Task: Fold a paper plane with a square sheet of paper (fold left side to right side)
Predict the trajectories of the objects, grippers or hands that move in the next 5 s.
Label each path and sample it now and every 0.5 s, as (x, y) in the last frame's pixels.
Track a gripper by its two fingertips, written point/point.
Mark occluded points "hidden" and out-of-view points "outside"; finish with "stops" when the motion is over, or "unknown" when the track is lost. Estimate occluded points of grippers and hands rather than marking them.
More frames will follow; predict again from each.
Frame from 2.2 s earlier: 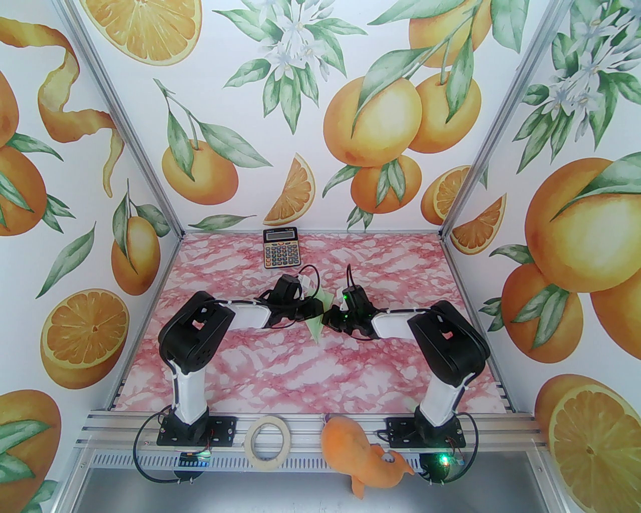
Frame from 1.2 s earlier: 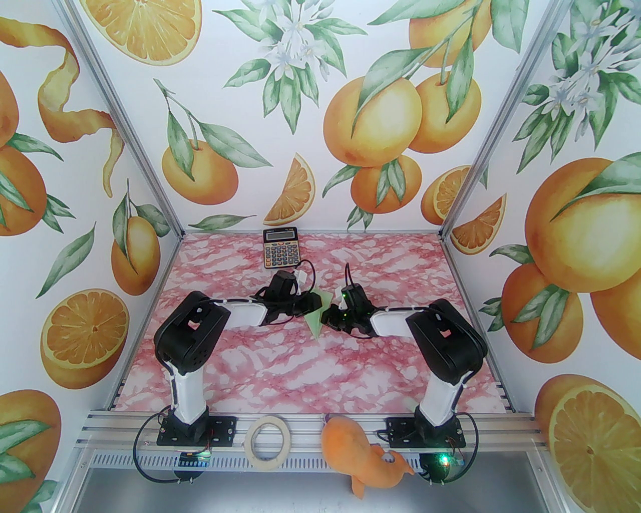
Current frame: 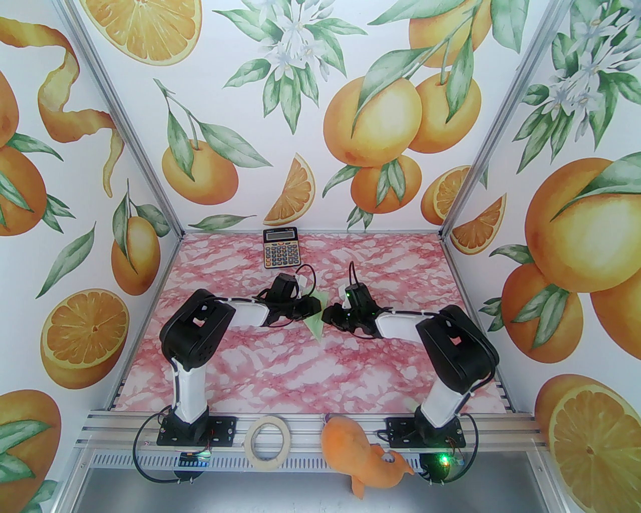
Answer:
left gripper: (319, 309)/(319, 306) (319, 308)/(319, 305) (319, 308)/(319, 305) (320, 308)/(320, 305) (320, 309)/(320, 306) (319, 306)/(319, 303) (317, 311)/(317, 308) (316, 317)/(316, 314) (318, 322)/(318, 319) (317, 327)/(317, 324) (318, 329)/(318, 326)

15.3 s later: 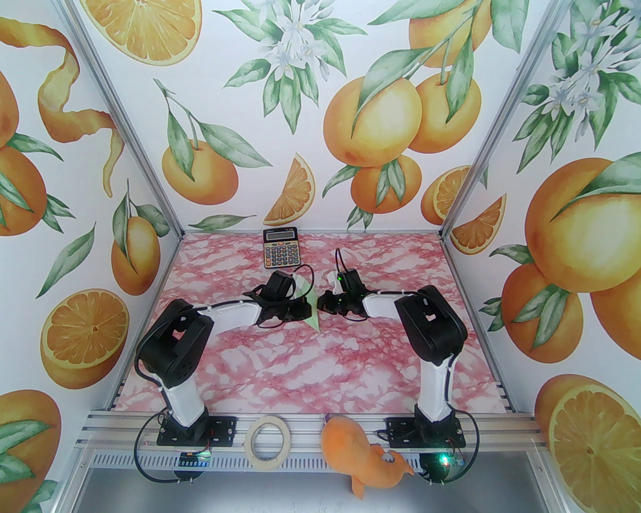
right gripper: (317, 307)/(317, 304) (317, 307)/(317, 304) (317, 307)/(317, 304) (317, 307)/(317, 304) (317, 307)/(317, 304) (317, 307)/(317, 304) (318, 308)/(318, 305) (317, 311)/(317, 308) (316, 303)/(316, 300) (308, 302)/(308, 299) (303, 303)/(303, 300)

